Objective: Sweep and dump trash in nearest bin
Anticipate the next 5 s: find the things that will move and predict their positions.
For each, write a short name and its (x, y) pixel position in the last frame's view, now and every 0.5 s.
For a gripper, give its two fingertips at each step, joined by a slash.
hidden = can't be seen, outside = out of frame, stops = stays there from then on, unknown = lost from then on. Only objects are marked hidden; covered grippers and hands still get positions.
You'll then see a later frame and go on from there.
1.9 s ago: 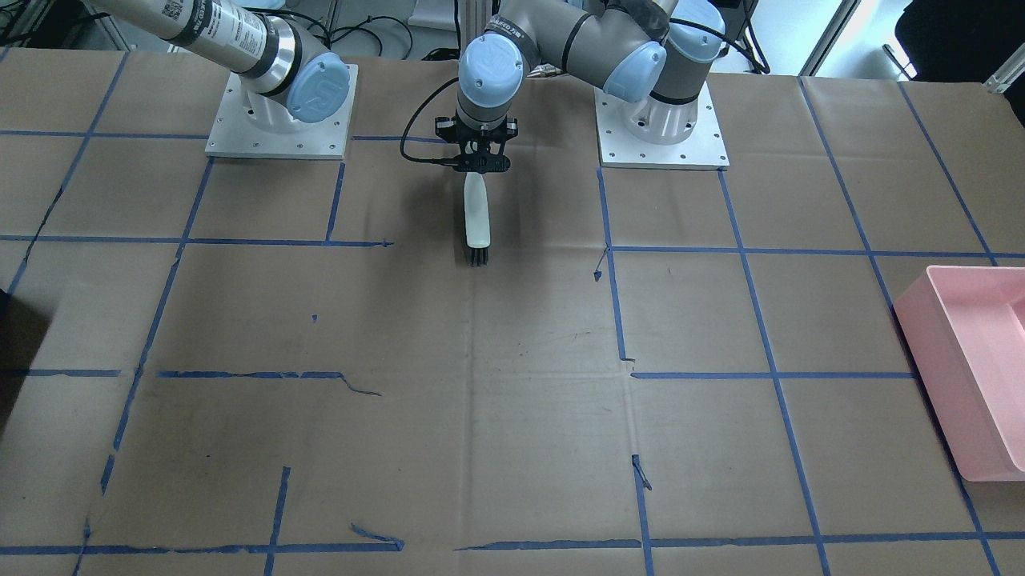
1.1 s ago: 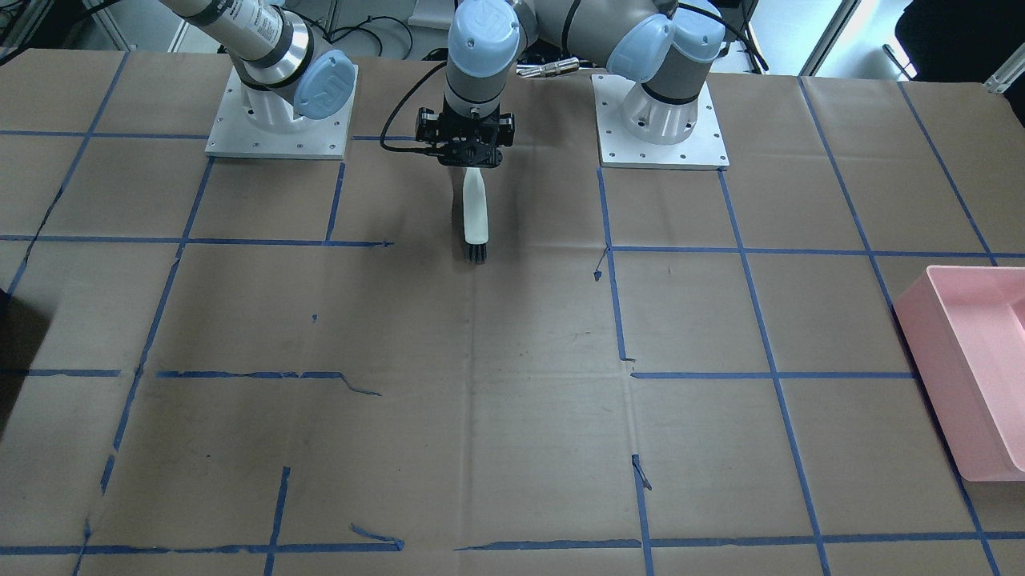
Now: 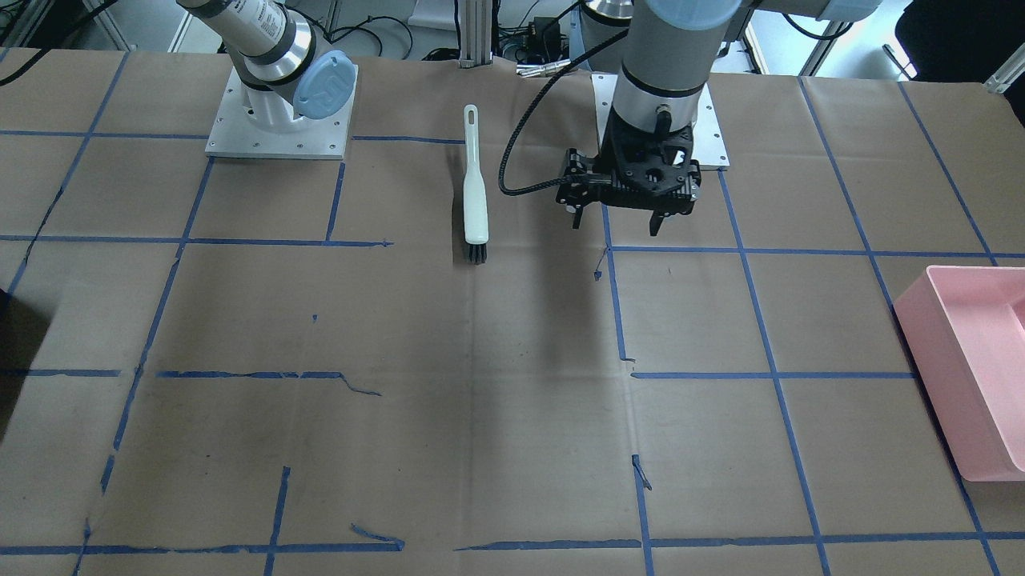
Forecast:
pale green dustpan: hidden hidden hidden hidden hidden (3, 307) (71, 379) (210, 431) (350, 458) (431, 475) (461, 477)
robot's left gripper: (646, 230)/(576, 223) (694, 175)/(621, 169) (685, 132)/(612, 123) (695, 137)/(621, 126) (698, 142)/(623, 131) (704, 142)/(629, 133) (716, 146)/(640, 140) (717, 152)/(641, 147) stops
robot's right gripper: outside outside outside outside outside outside outside (131, 329)/(101, 347) (314, 348)/(288, 360) (414, 366)/(390, 374) (456, 378)/(434, 382)

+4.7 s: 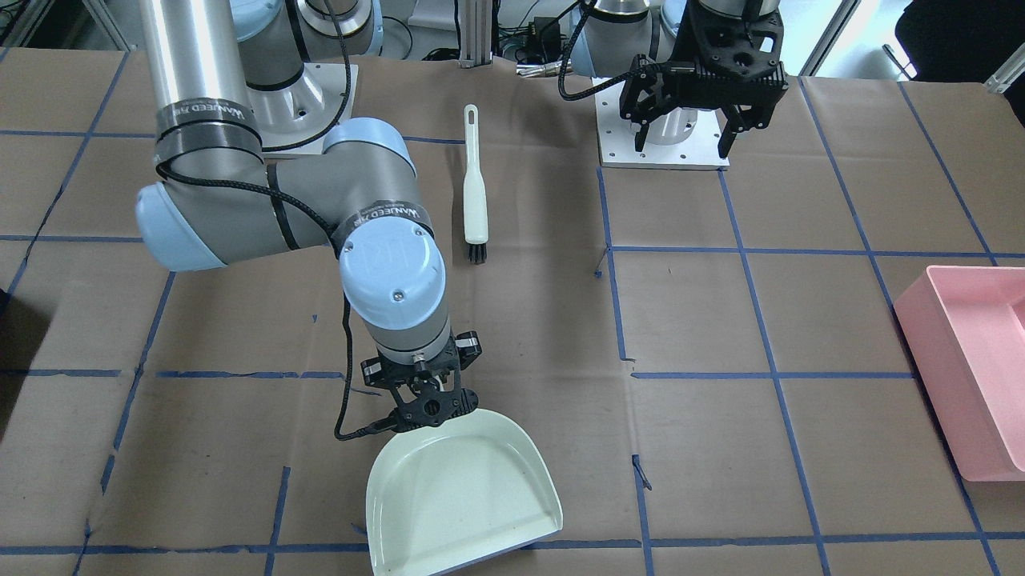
pale green dustpan: (460, 482) (462, 474) (464, 466) stops
robot's right gripper: (436, 374)/(413, 380) (461, 377)/(439, 380) (468, 370)/(446, 373) (465, 363)/(444, 365) (465, 366)/(444, 368) (470, 368)/(436, 370) (475, 368)/(410, 373) (432, 346)/(359, 355) (325, 289)/(243, 308) (291, 206)/(211, 224) (282, 175)/(203, 189)

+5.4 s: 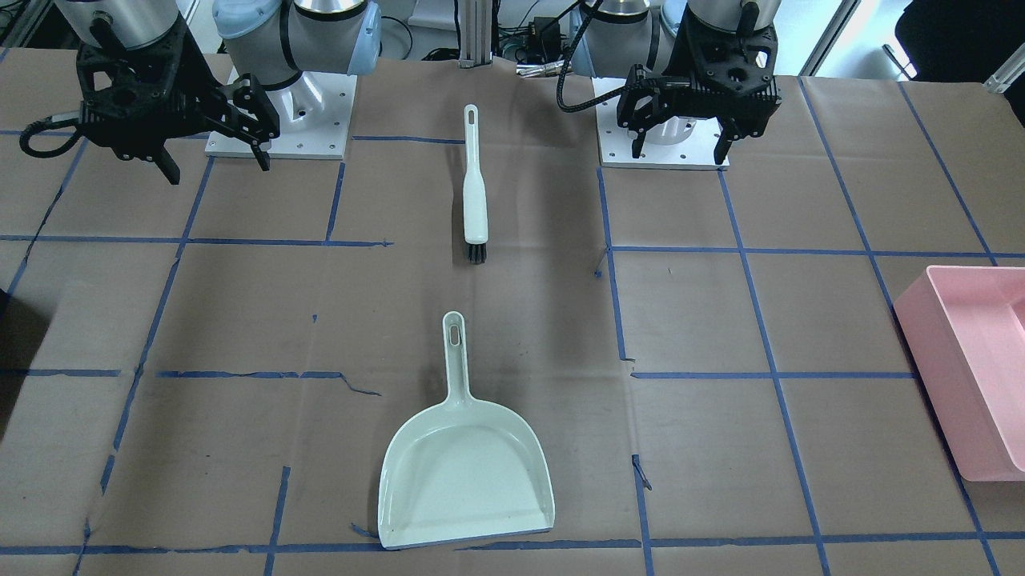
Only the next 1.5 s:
robot's right gripper: (264, 167)/(181, 179) (260, 177)/(175, 189) (260, 186)/(174, 199) (261, 184)/(175, 197)

